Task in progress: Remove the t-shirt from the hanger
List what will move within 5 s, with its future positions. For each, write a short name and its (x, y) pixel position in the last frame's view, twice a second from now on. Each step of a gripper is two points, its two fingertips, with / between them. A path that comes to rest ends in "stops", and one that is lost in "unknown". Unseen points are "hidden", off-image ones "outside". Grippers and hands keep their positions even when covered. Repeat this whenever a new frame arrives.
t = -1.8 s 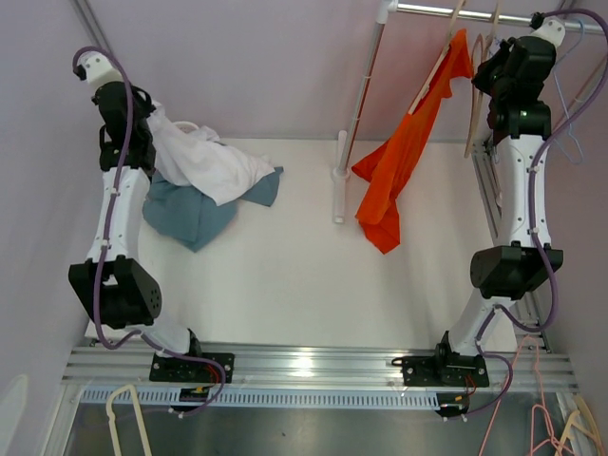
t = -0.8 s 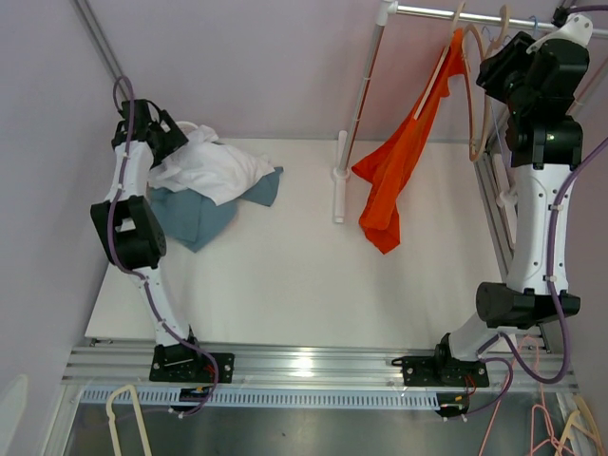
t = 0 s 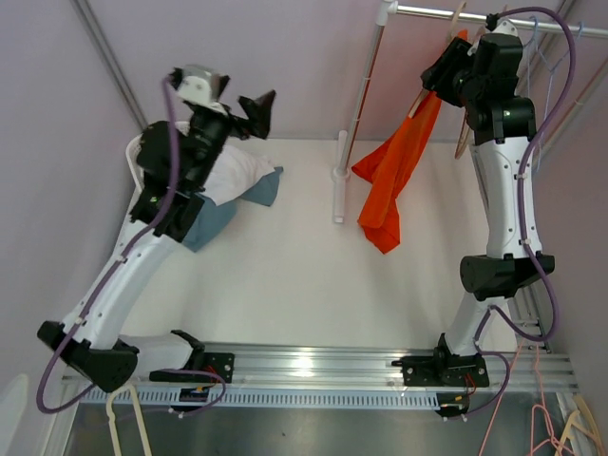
orange t-shirt: (402, 157) (402, 157) (401, 158) (399, 157) (398, 155) (403, 164) (407, 172) (406, 162) (406, 162) (397, 178) (389, 195)
beige hanger: (437, 66) (438, 66) (440, 67) (442, 66) (441, 67) (437, 85) (433, 101) (434, 108) (433, 108) (436, 124) (438, 139)
robot's left gripper: (232, 77)/(275, 91) (274, 102)/(312, 123) (271, 98)/(310, 120) (276, 101)/(314, 124) (282, 103)/(319, 127) (350, 163)/(379, 200) (400, 227)/(427, 273) (419, 225)/(451, 260) (418, 224)/(418, 224) (405, 264)/(405, 264) (378, 187)/(378, 187)
robot's right gripper: (423, 76)/(439, 84) (418, 85)/(431, 91) (425, 85)/(436, 90) (434, 87)/(435, 87) (433, 83)/(433, 84) (444, 71)/(445, 71) (440, 110)/(440, 110) (441, 116)/(442, 116) (439, 116)/(440, 116) (423, 108)/(423, 108) (443, 127)/(444, 127)

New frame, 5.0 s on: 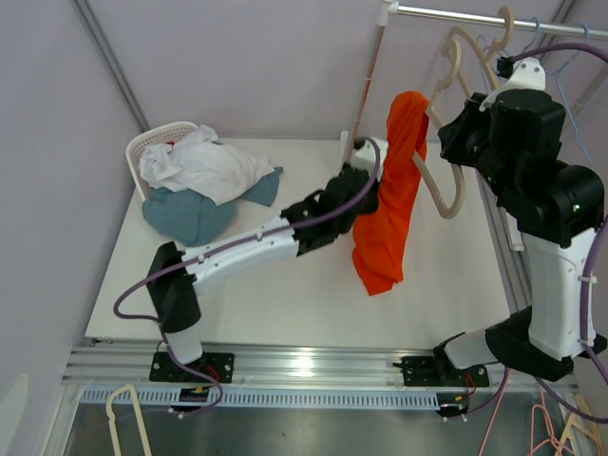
orange t-shirt: (389, 196) (375, 195) (378, 193) (349, 208) (326, 194) (322, 167) (197, 133) (166, 166) (175, 173) (184, 180) (186, 180)
beige hanger: (438, 141) (438, 173) (466, 182) (417, 205) (442, 196) (428, 172) (424, 117) (431, 86) (432, 81) stops
robot's left gripper: (375, 178)/(375, 178) (368, 141)/(368, 141) (344, 175)/(344, 175) (319, 157)/(319, 157) (275, 141)/(275, 141) (285, 93)/(285, 93) (145, 13)/(145, 13) (106, 38)/(106, 38) (129, 57)/(129, 57) (172, 112)/(173, 112) (165, 133)/(194, 119)
robot's right gripper: (445, 130)/(445, 130) (449, 159)/(449, 160) (485, 174)/(485, 174) (428, 195)/(429, 195) (460, 190)/(460, 190) (439, 167)/(439, 167) (431, 113)/(432, 113) (439, 81)/(439, 81) (438, 74)/(438, 74) (436, 85)/(436, 85) (437, 83)/(453, 87)

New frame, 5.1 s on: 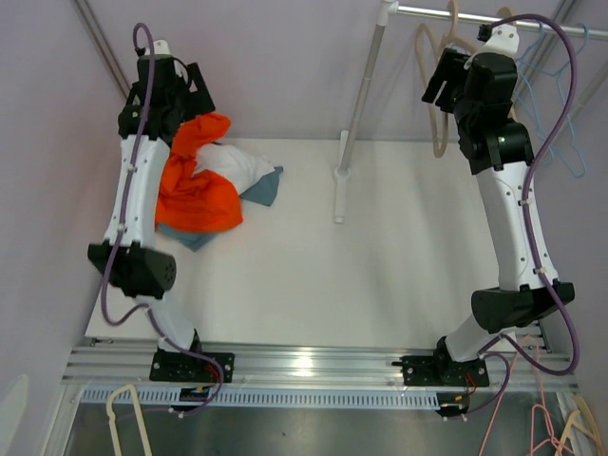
robot's left gripper: (171, 114)/(206, 102) (209, 151)/(245, 156) (245, 151)/(269, 173) (253, 147)/(275, 169) (251, 167)/(271, 188) (250, 174)/(267, 191) (252, 185)/(255, 189) (245, 180)/(264, 200) (253, 194)/(256, 198) (254, 200)/(254, 200) (260, 177)/(286, 187)
robot's right gripper: (433, 81)/(463, 89) (448, 78)/(492, 89) (440, 83)/(484, 93) (437, 86)/(480, 95) (427, 92)/(469, 100) (422, 96)/(464, 104) (421, 98)/(463, 105) (421, 98)/(463, 104) (418, 100)/(460, 106) stops

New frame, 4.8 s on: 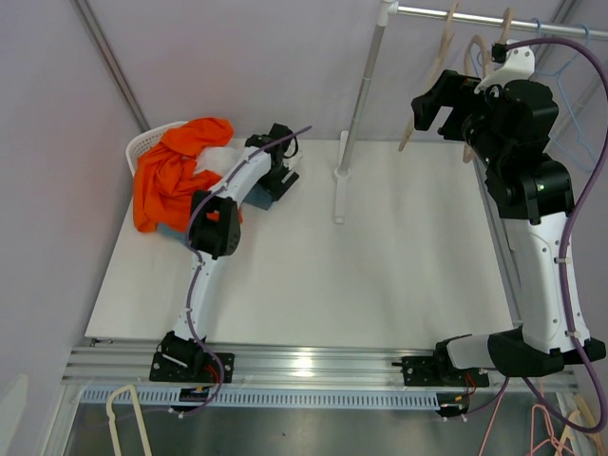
robot's left gripper: (254, 185)/(273, 201) (250, 174)/(277, 171) (243, 187)/(270, 185) (239, 198)/(264, 198) (253, 200)/(253, 200) (254, 202)/(254, 202) (248, 194)/(275, 197) (252, 191)/(278, 199) (255, 189)/(278, 204) (249, 193)/(261, 200) (248, 195)/(248, 195)
robot's right gripper: (415, 101)/(456, 106) (422, 102)/(464, 107) (417, 107)/(458, 112) (411, 112)/(451, 114) (413, 115)/(452, 117) (414, 115)/(453, 117) (413, 115)/(451, 117) (415, 115)/(454, 117) (415, 117)/(453, 118) (412, 118)/(450, 119) (410, 120)/(447, 120)

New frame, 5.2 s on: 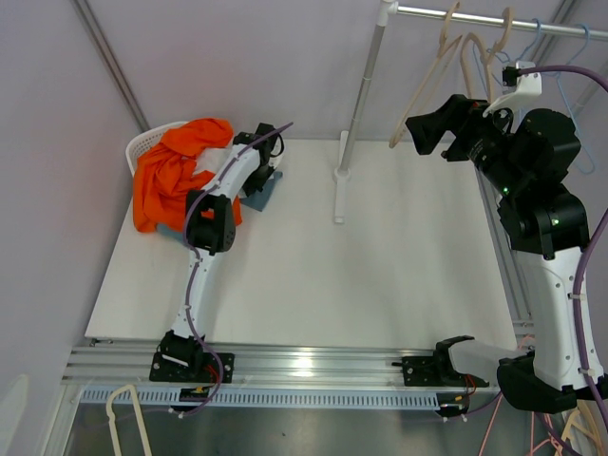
orange t-shirt: (181, 178) (181, 178) (180, 178) (178, 178) (178, 178) (178, 178) (179, 182) (182, 188) (183, 193) stops
white t-shirt: (202, 166) (202, 166) (201, 166) (200, 164) (199, 164) (201, 165) (196, 166) (189, 169) (183, 171) stops
blue-grey t-shirt: (203, 206) (203, 206) (203, 205) (202, 204) (202, 202) (203, 204) (201, 199) (197, 193) stops
robot's left gripper: (248, 196)/(248, 196) (231, 187)/(247, 200) (225, 179)/(245, 196) (230, 171)/(247, 187) (242, 172)/(242, 172) (251, 176)/(251, 176) (216, 134)/(216, 134) (137, 169)/(137, 169) (163, 208)/(163, 208) (147, 210)/(169, 194) (132, 177)/(160, 161)
robot's right gripper: (409, 119)/(447, 120) (408, 120)/(445, 120) (407, 120)/(443, 120) (405, 118)/(441, 118) (404, 118)/(439, 118) (404, 118)/(439, 118) (411, 118)/(446, 117) (407, 101)/(440, 98) (403, 98)/(433, 94) (409, 104)/(438, 99) (409, 107)/(439, 102)

